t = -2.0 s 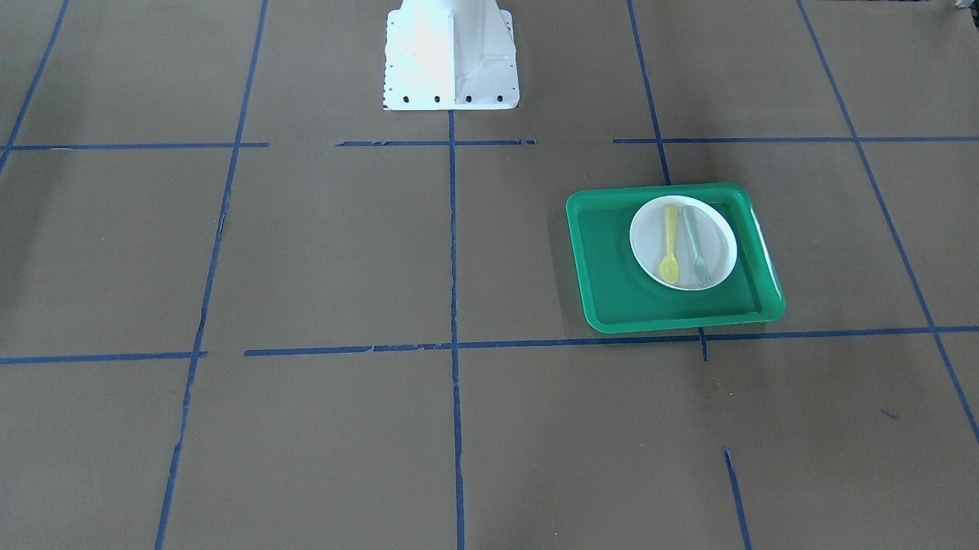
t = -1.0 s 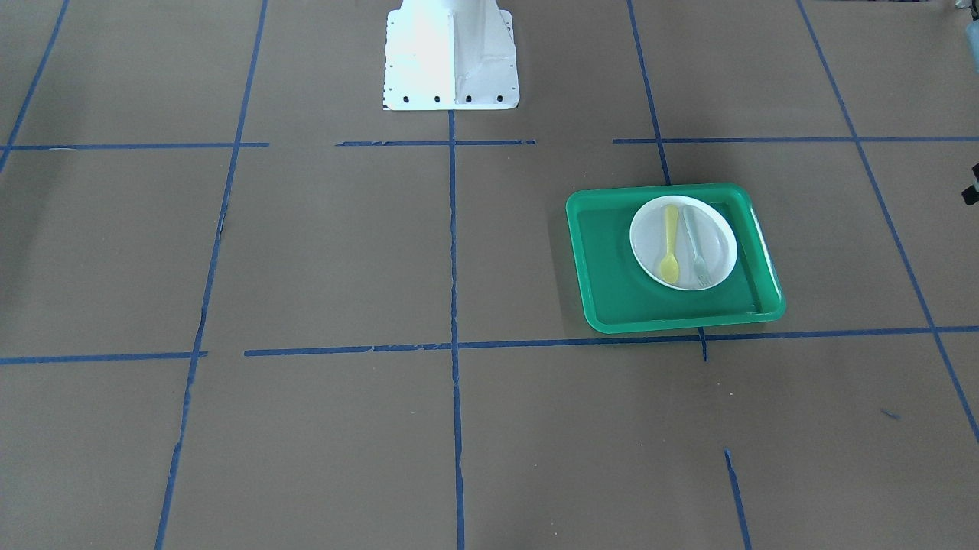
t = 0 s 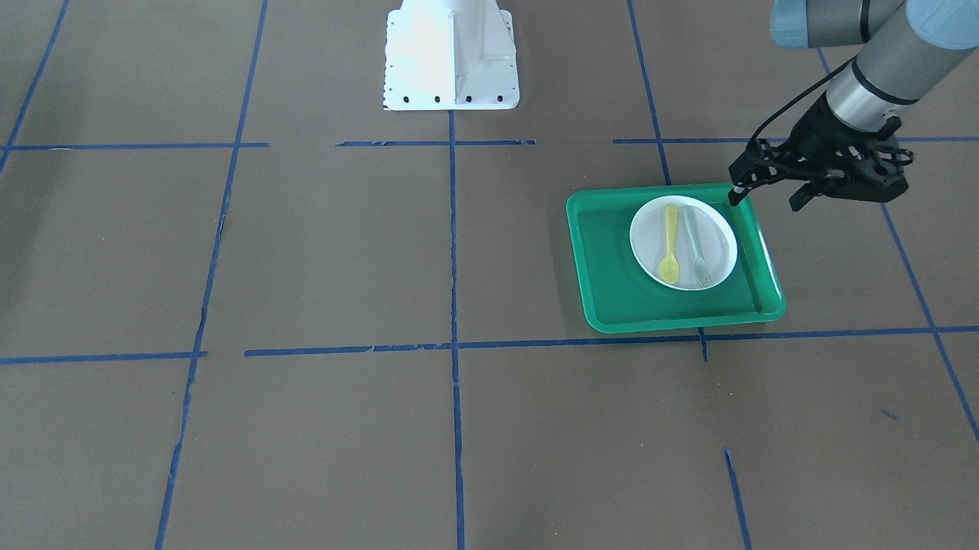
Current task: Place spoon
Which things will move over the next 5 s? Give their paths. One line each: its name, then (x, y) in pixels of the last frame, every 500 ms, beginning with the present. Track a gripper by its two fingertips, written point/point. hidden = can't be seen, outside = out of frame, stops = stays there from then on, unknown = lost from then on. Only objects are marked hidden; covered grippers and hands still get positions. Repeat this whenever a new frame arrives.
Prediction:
yellow plastic spoon: (670, 246) (670, 246) (670, 246) (670, 246) (670, 246) (670, 246) (669, 245) (667, 244) (664, 242) (661, 239) (641, 248)
robot's left gripper: (796, 210)/(737, 205) (754, 244)/(699, 239) (703, 250)/(659, 247) (682, 254)/(649, 251) (677, 255)/(646, 252) (680, 256)/(651, 253) (677, 256)/(653, 254) (669, 253)/(660, 253) (675, 245)/(667, 243) (675, 240)/(666, 239) (629, 253)/(620, 253)

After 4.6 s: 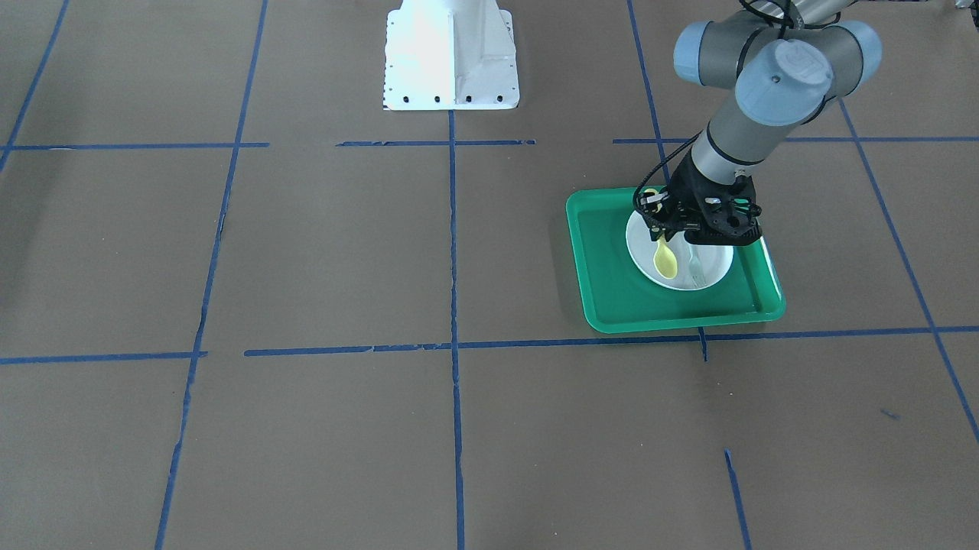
yellow plastic spoon: (661, 238) (635, 251) (616, 259) stops
robot's left gripper: (663, 242)/(654, 242) (625, 258)/(617, 258) (615, 265)/(607, 265) (612, 261)/(604, 262) (618, 260)/(597, 260) (635, 257)/(586, 257) (665, 263)/(611, 261) (817, 260)/(746, 254) outside/(959, 250) outside outside

